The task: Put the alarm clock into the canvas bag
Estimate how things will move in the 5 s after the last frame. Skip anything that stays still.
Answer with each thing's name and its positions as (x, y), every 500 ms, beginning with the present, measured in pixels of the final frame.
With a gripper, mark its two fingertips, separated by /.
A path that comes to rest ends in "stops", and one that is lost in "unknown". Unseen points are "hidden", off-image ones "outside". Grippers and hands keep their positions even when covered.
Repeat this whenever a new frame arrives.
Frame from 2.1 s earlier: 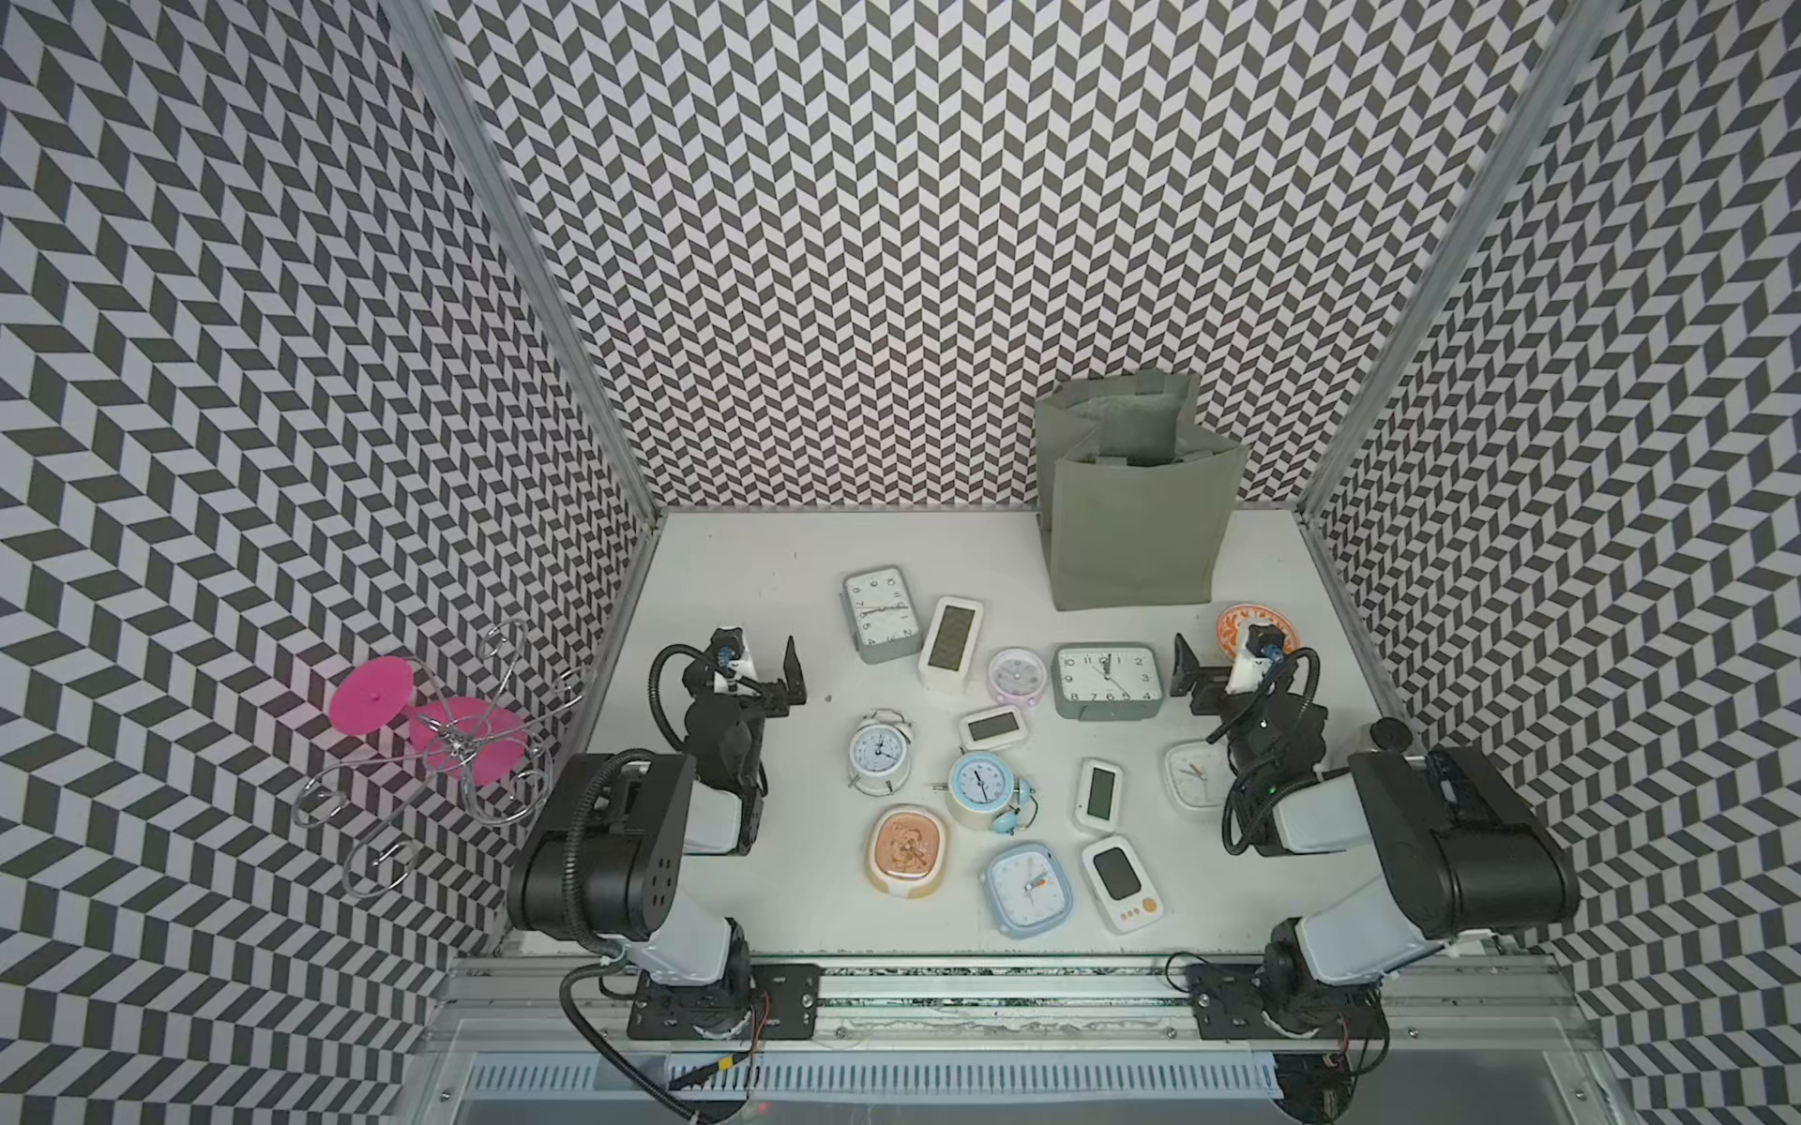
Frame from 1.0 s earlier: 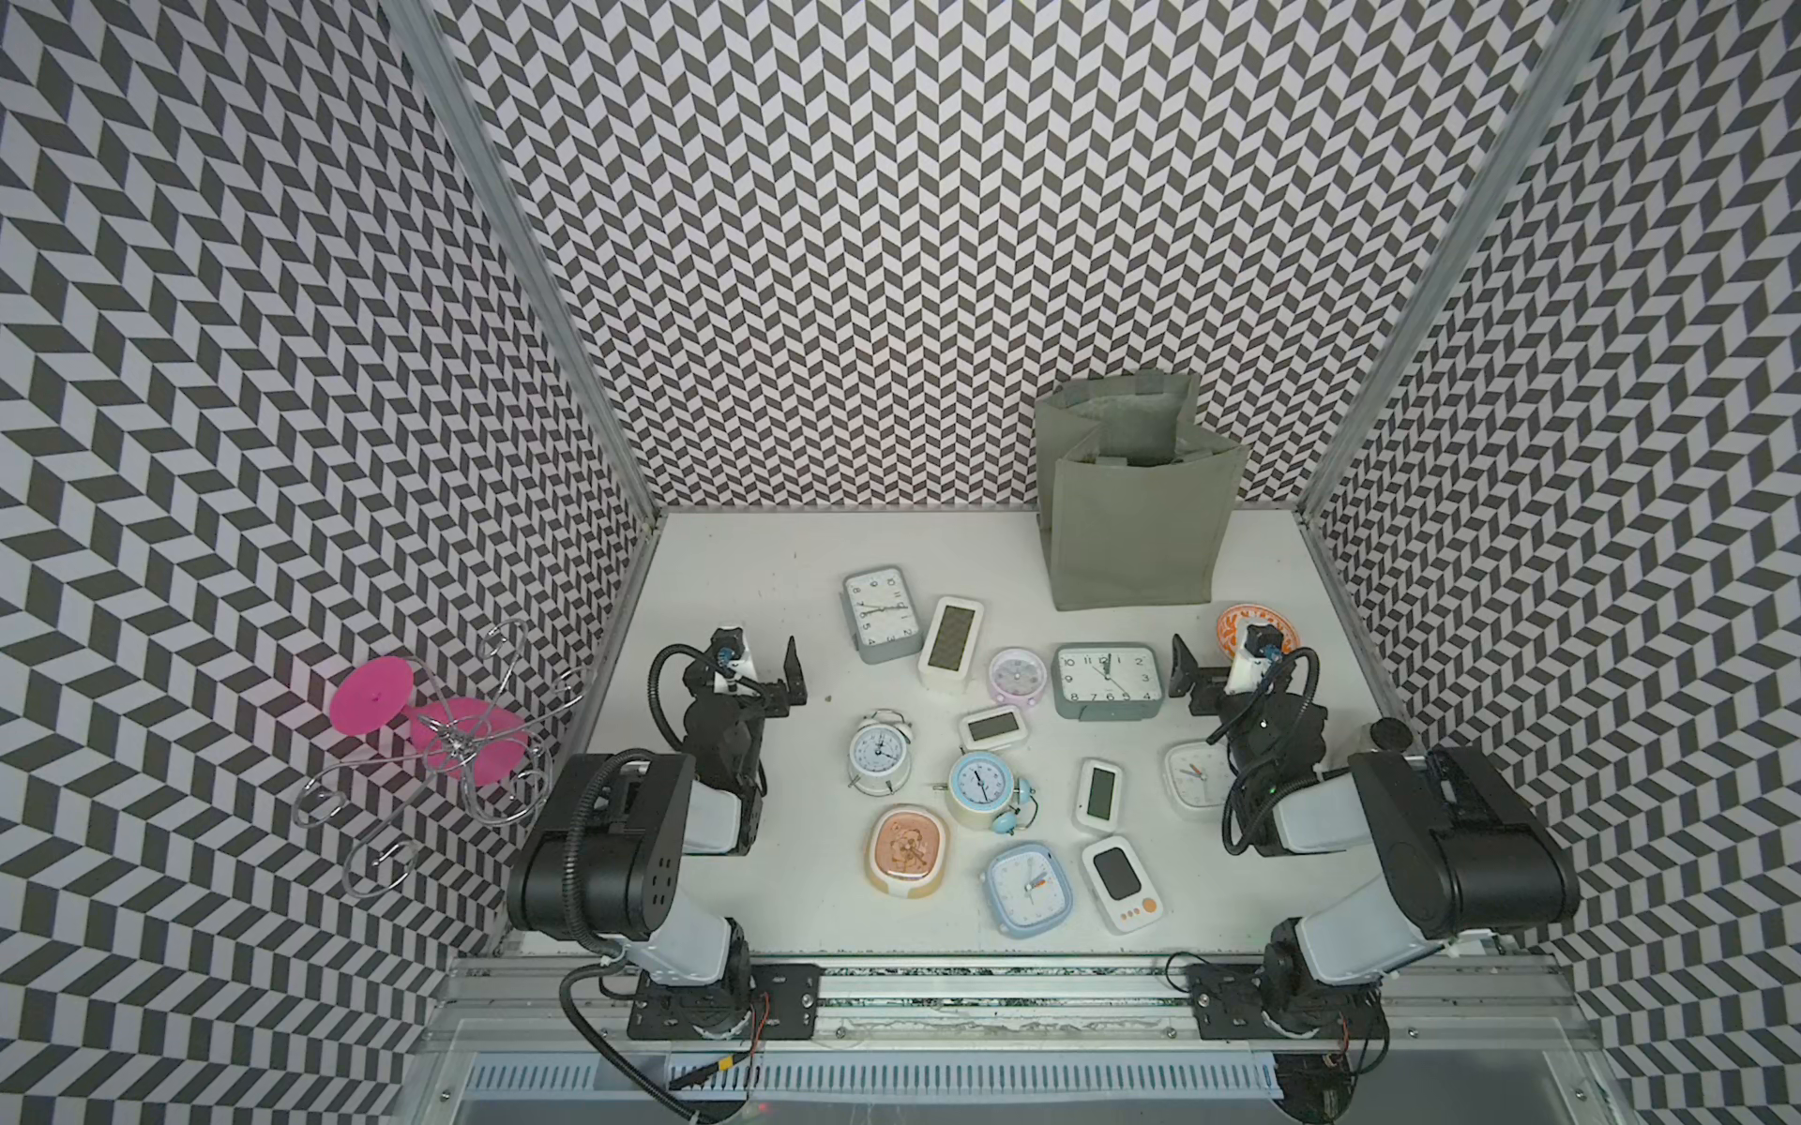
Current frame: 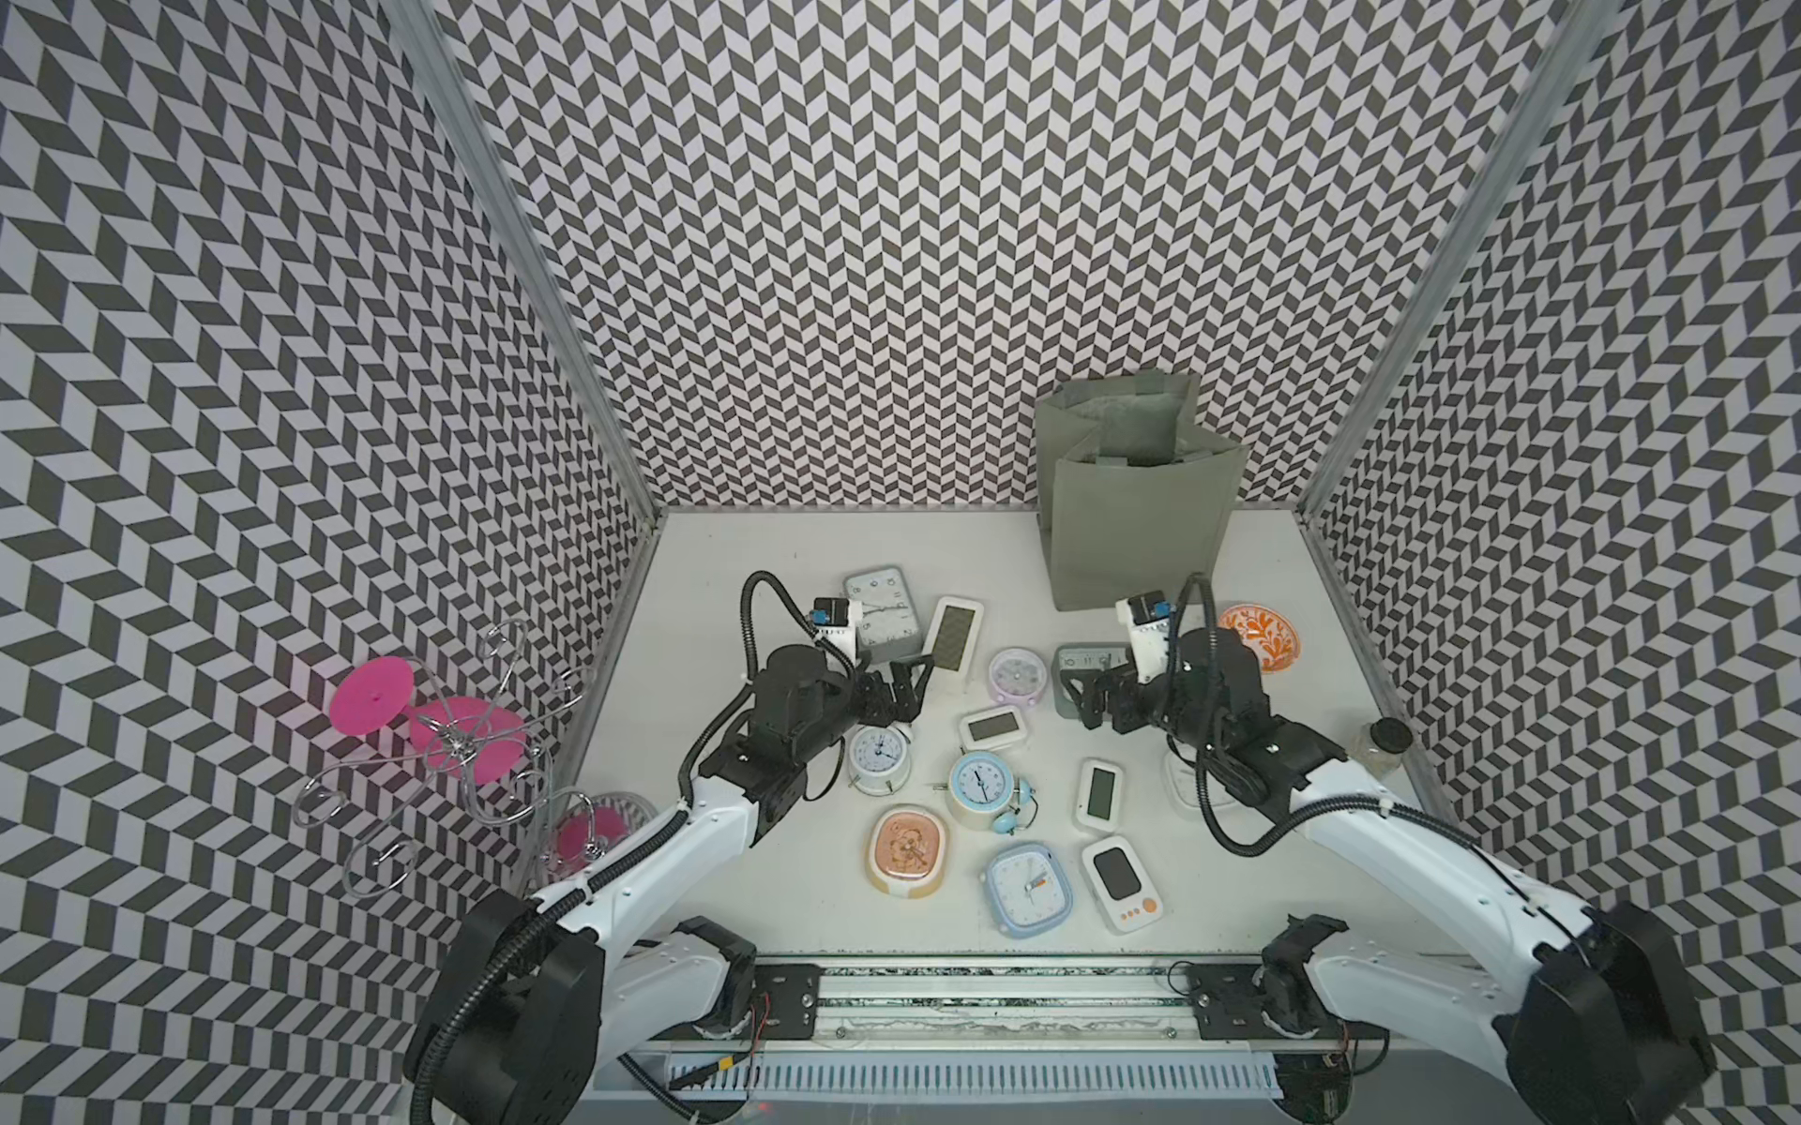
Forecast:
green canvas bag: (1134, 495) (1134, 495) (1134, 495) (1134, 495) (1134, 495) (1134, 495) (1134, 495) (1129, 498) (1117, 504) (1105, 511) (1094, 515)
small round pink clock: (1016, 675) (1016, 675) (1016, 675) (1016, 675) hidden (1040, 669) (1126, 631) (1145, 607) (1136, 544) (1128, 480) (1107, 456)
robot's left gripper: (871, 654)/(930, 659) (899, 686)/(950, 692) (898, 693)/(947, 699) (896, 692)/(946, 697) (895, 691)/(946, 697) (891, 664)/(947, 663) (991, 513)/(1042, 537) (1035, 486)/(1068, 517) (1068, 492)/(1074, 498) (1053, 558)/(1054, 560) (1068, 594)/(1069, 596)
robot's right gripper: (1064, 672)/(1126, 653) (1049, 700)/(1112, 679) (992, 679)/(1049, 653) (988, 684)/(1043, 656) (989, 686)/(1039, 660) (1009, 676)/(1058, 652) (1105, 642)/(1158, 639) (1114, 630)/(1166, 628) (1133, 566)/(1188, 563) (1134, 437)/(1195, 435) (1081, 456)/(1139, 449)

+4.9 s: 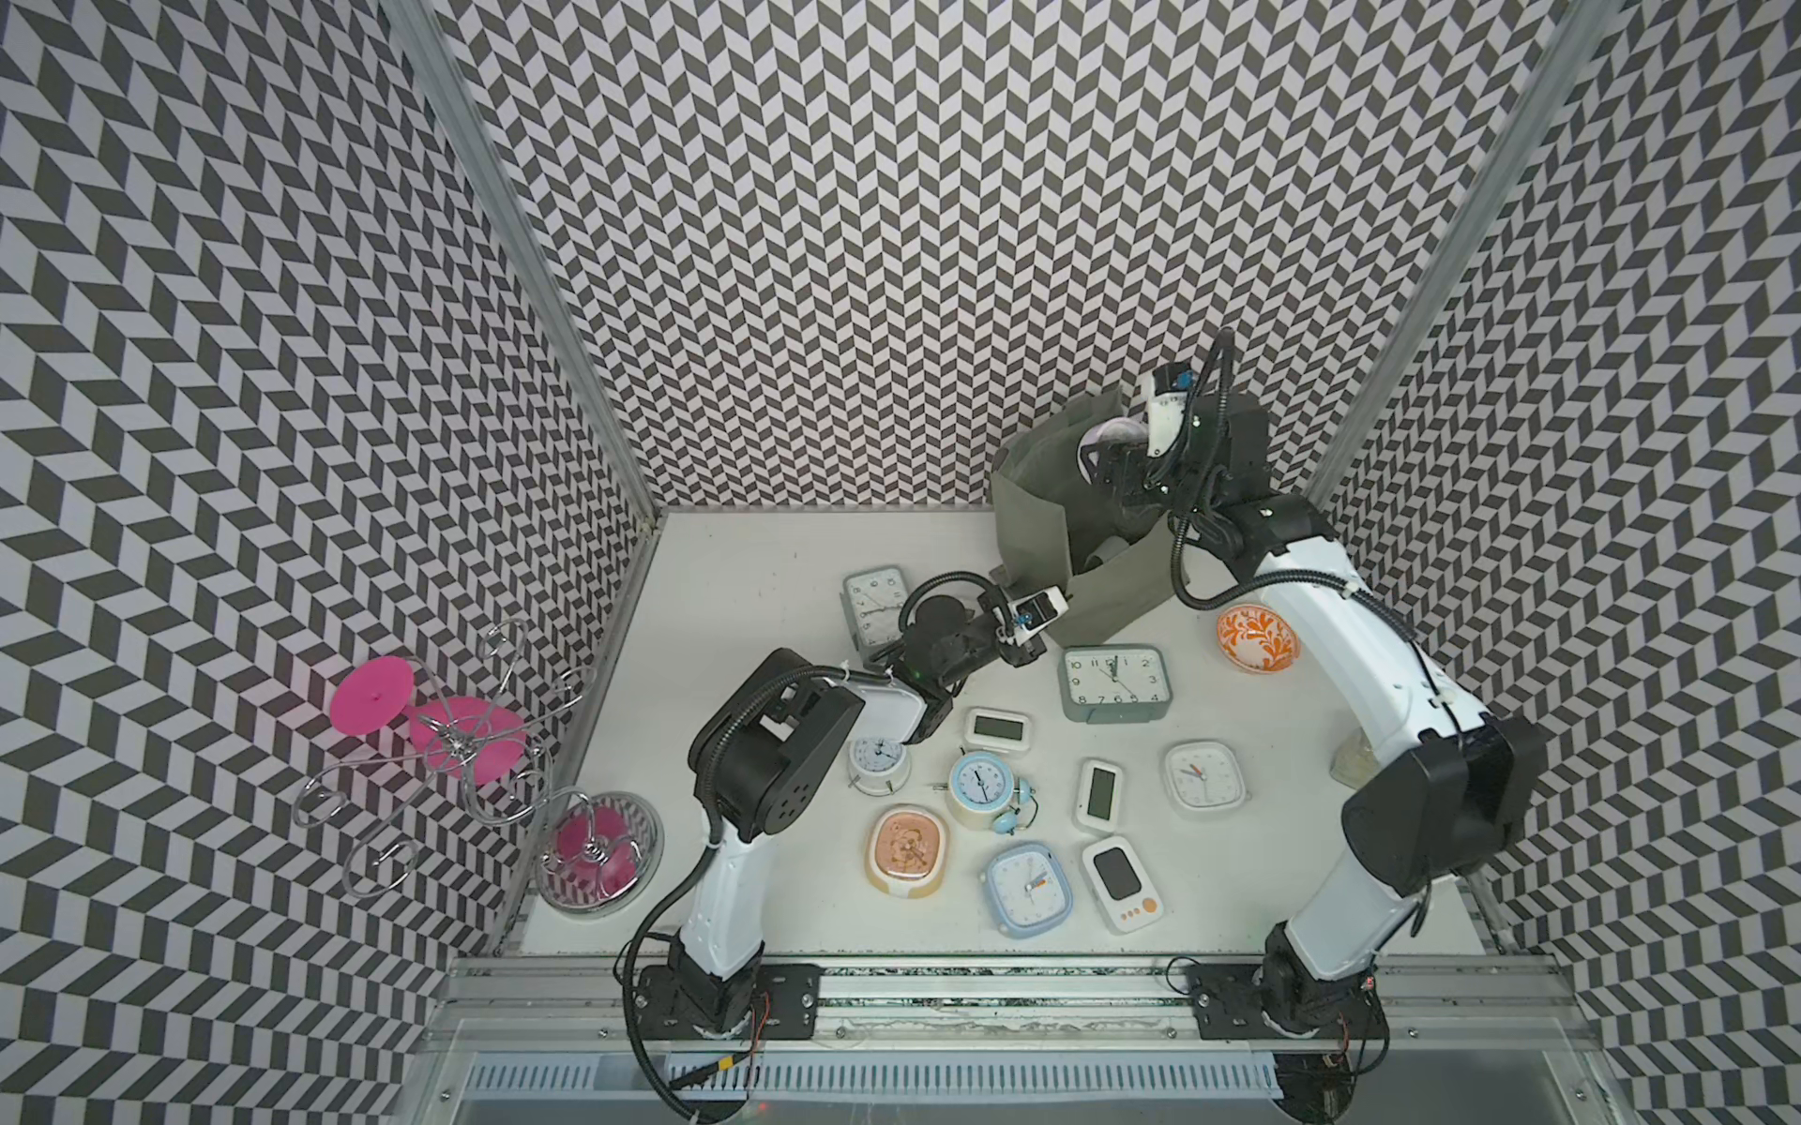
small round pink clock: (1112, 450) (1086, 481) hidden hidden hidden hidden hidden hidden hidden hidden hidden
slim white digital clock: (1100, 793) (1100, 793) (1100, 793) (1100, 793) (1100, 793) (1100, 793) (1100, 793) (1100, 793) (1093, 791) (1089, 777) (1129, 575)
robot's left gripper: (1069, 592)/(1070, 594) (1079, 615)/(1079, 617) (1078, 627)/(1079, 628) (1080, 629)/(1081, 630) (1081, 596)/(1082, 597) (1070, 582)/(1071, 583) stops
robot's right gripper: (1087, 450)/(1145, 444) (1059, 491)/(1114, 482) (1059, 541)/(1110, 531) (1050, 557)/(1108, 546) (1092, 482)/(1163, 473) (1131, 666)/(1194, 663) (1092, 785)/(1151, 790) (1078, 787)/(1127, 792) (1060, 780)/(1106, 780) (1058, 782)/(1095, 777) (1097, 575)/(1142, 573)

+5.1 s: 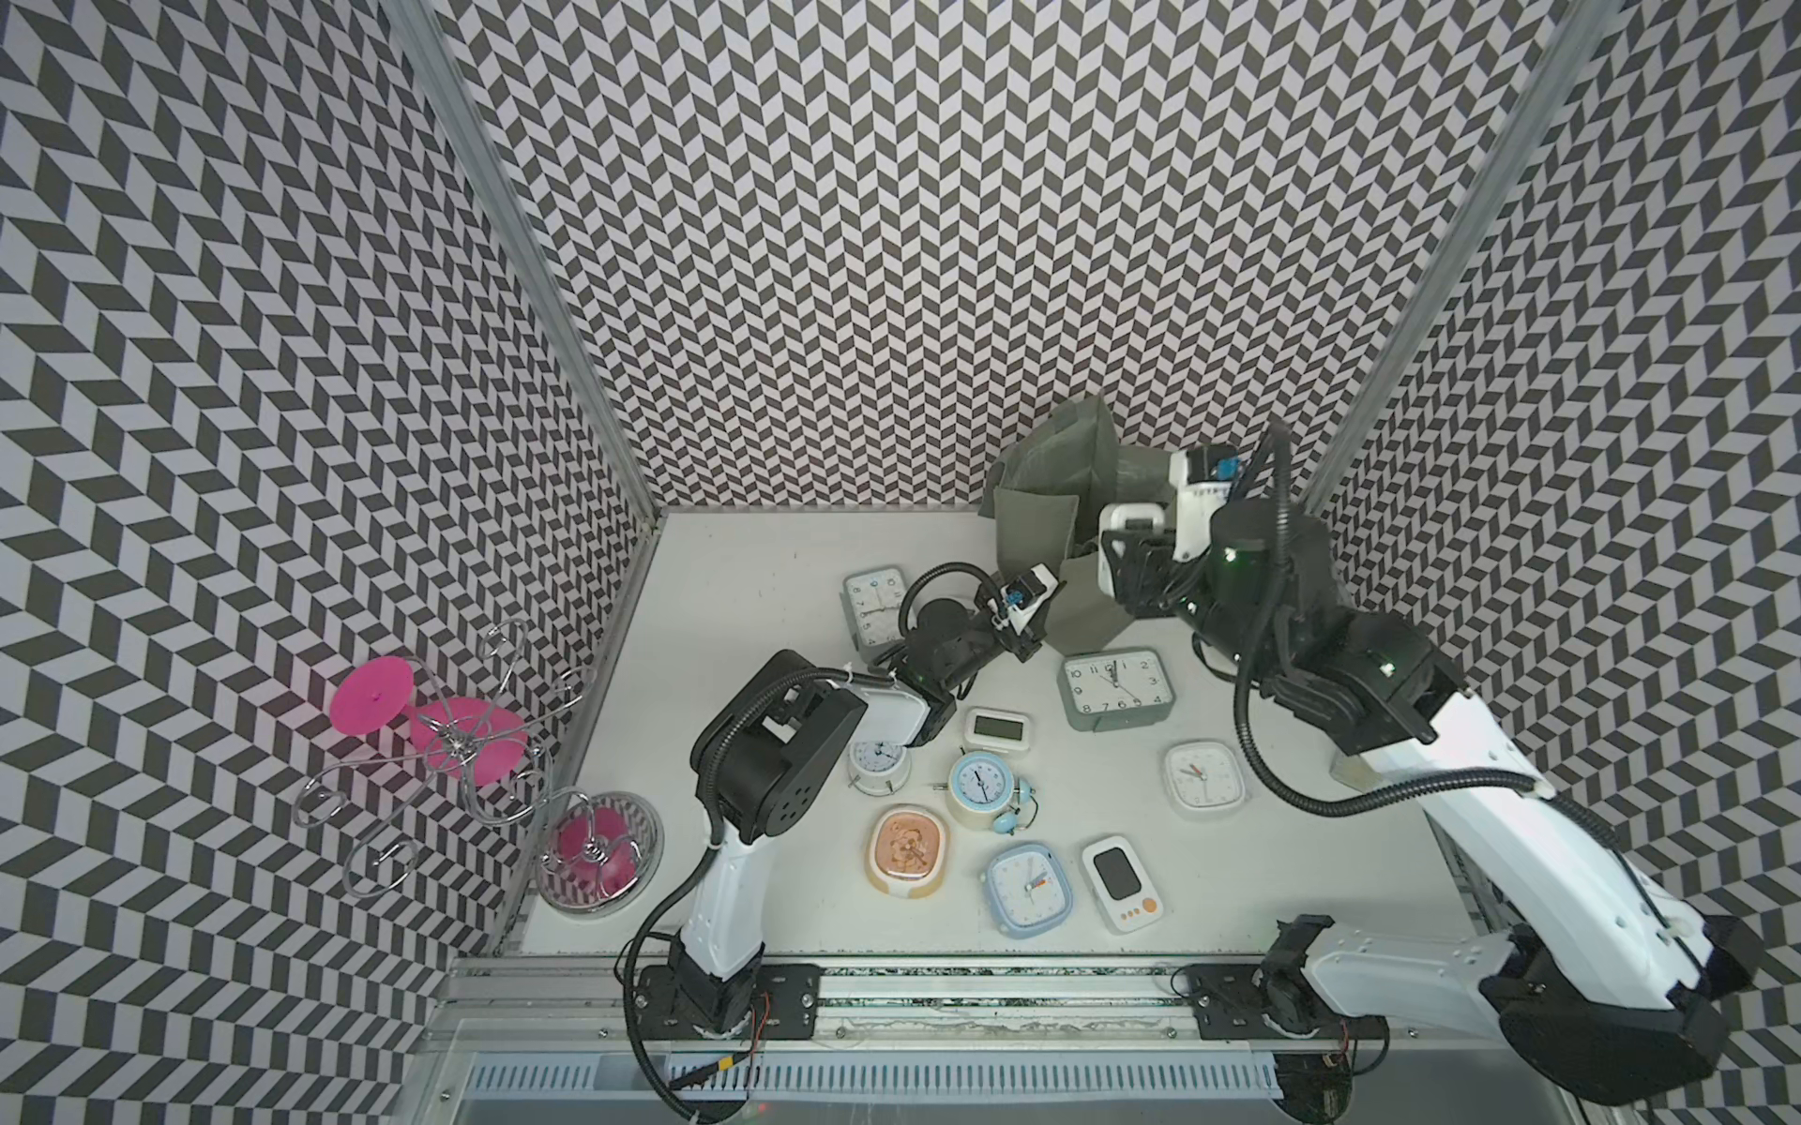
slim white digital clock: (1134, 548) (1098, 419) hidden hidden hidden hidden hidden hidden hidden hidden hidden
robot's right gripper: (1109, 535)/(1156, 534) (1069, 406)/(1111, 403) (1077, 462)/(1114, 458) (1066, 533)/(1098, 526) (1051, 528)/(1111, 518) (1112, 497)/(1186, 496) (1167, 677)/(1247, 688) (1166, 743)/(1245, 759) (1167, 752)/(1246, 767) (1149, 756)/(1225, 771) (1130, 772)/(1205, 783)

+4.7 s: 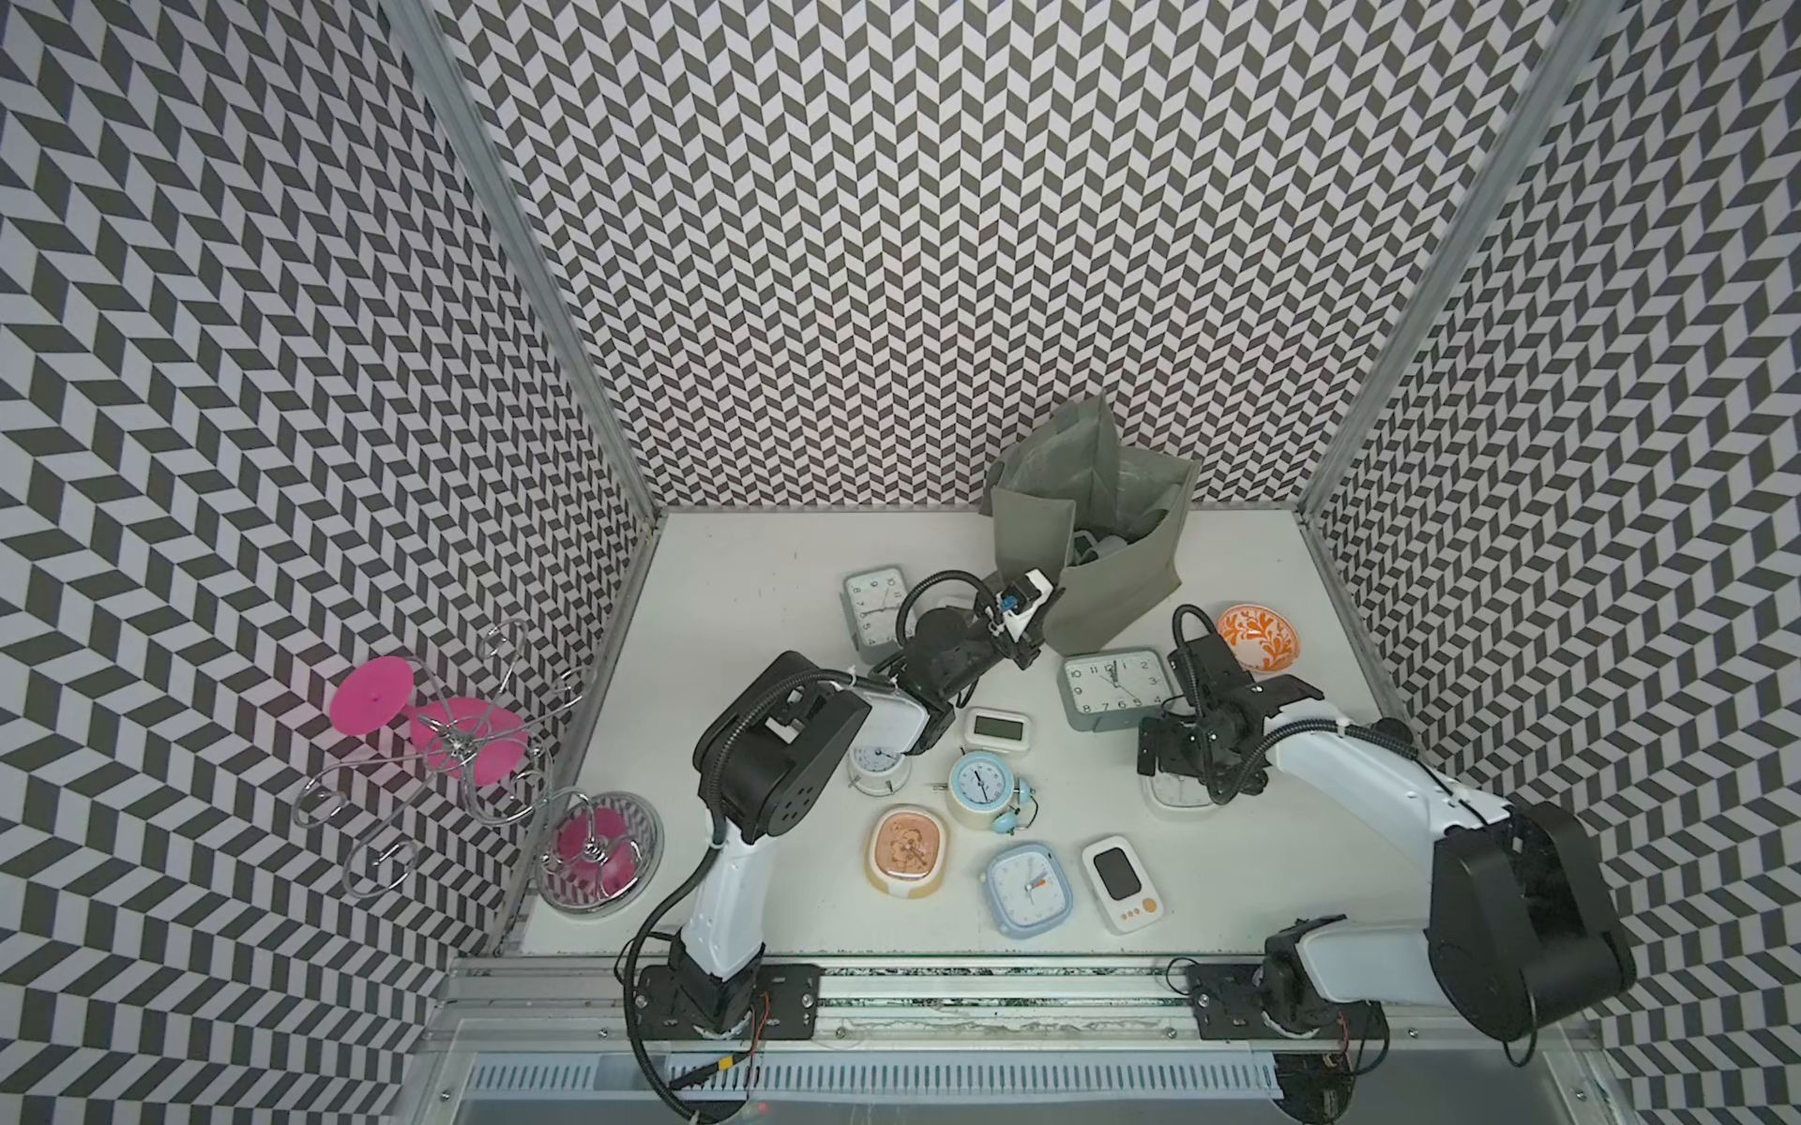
white square analog clock: (1179, 771) (1173, 767) (1169, 723) (1159, 533) (1096, 443) (1111, 477) (1108, 499) (1105, 524) (1103, 539) stops
robot's right gripper: (1141, 762)/(1217, 776) (1126, 774)/(1201, 784) (1129, 737)/(1202, 748) (1129, 500)/(1207, 511) (1053, 432)/(1122, 435) (1061, 487)/(1124, 487) (1054, 531)/(1113, 528) (1063, 481)/(1130, 479) (1135, 607)/(1209, 606) (1107, 809)/(1170, 802) (1097, 869)/(1158, 863)

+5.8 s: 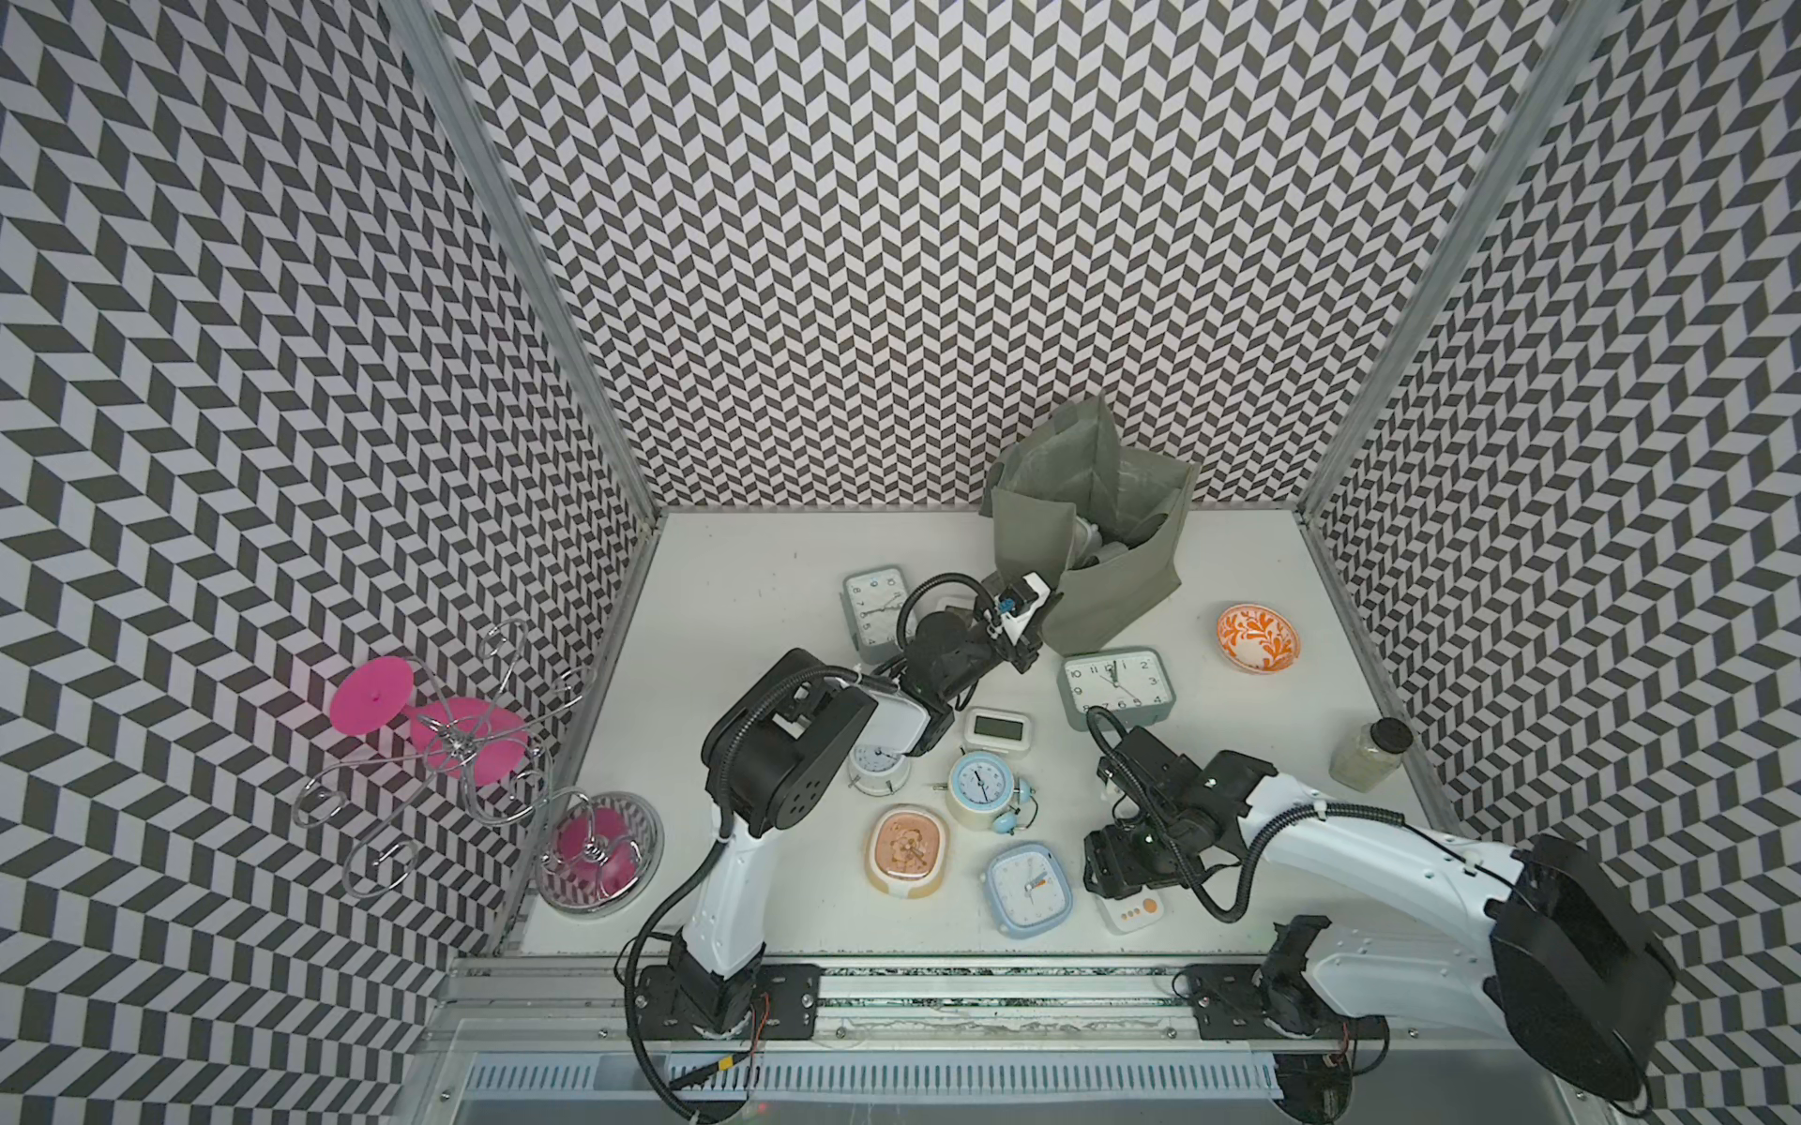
white digital timer with orange buttons: (1123, 883) (1120, 847) (1098, 652) (1096, 536) (1095, 467) hidden hidden hidden hidden hidden hidden
robot's left gripper: (1059, 591)/(1063, 595) (1060, 591)/(1063, 595) (1060, 592)/(1064, 596) (1064, 594)/(1068, 598) (1064, 594)/(1068, 598) (1065, 595)/(1069, 599) (1067, 592)/(1071, 597) (1046, 558)/(1077, 591) (965, 548)/(1013, 566) (862, 675)/(930, 682) (853, 758)/(915, 759)
robot's right gripper: (1087, 886)/(1143, 876) (1089, 845)/(1138, 838) (1065, 633)/(1119, 630) (1086, 462)/(1141, 462) (1070, 472)/(1118, 465) (1063, 515)/(1106, 507) (1055, 512)/(1119, 503) (1129, 523)/(1202, 524) (1159, 494)/(1225, 494) (1092, 610)/(1147, 602) (1079, 670)/(1131, 657)

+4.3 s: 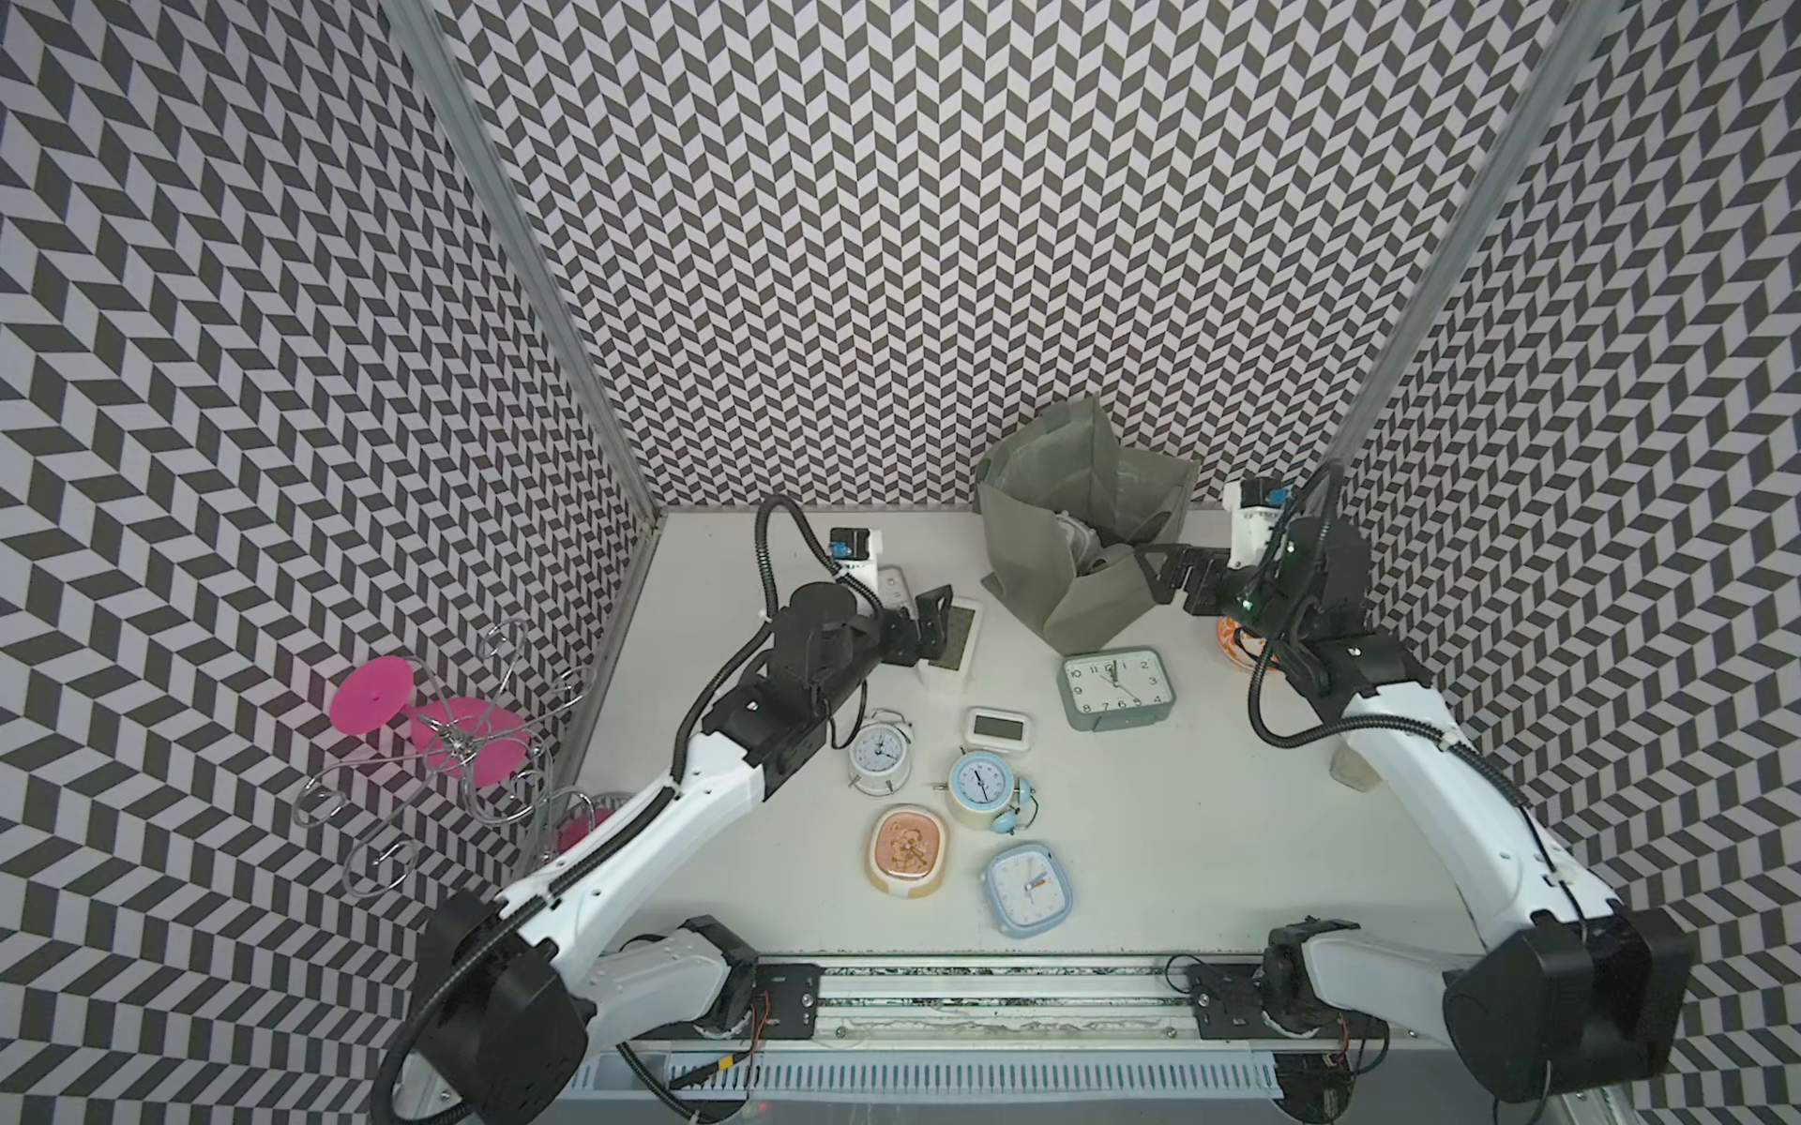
white twin-bell alarm clock: (881, 751) (881, 751) (881, 749) (883, 736) (891, 701) (910, 631) (1021, 490) (1076, 456) (1081, 474) (1089, 487) (1100, 495)
robot's left gripper: (882, 586)/(952, 593) (852, 748)/(918, 752) (847, 754)/(910, 755) (854, 747)/(914, 752) (858, 749)/(907, 753) (882, 625)/(935, 637) (996, 458)/(1050, 486) (1065, 434)/(1104, 472) (1063, 459)/(1092, 501) (1074, 468)/(1098, 513) (1088, 471)/(1111, 516)
robot's right gripper: (1134, 550)/(1195, 553) (1082, 657)/(1136, 646) (1076, 678)/(1126, 664) (1072, 686)/(1121, 672) (1070, 694)/(1117, 681) (1078, 670)/(1122, 657) (1159, 543)/(1210, 546) (1181, 457)/(1238, 457) (1150, 446)/(1193, 432) (1140, 462)/(1162, 450) (1148, 472)/(1152, 470)

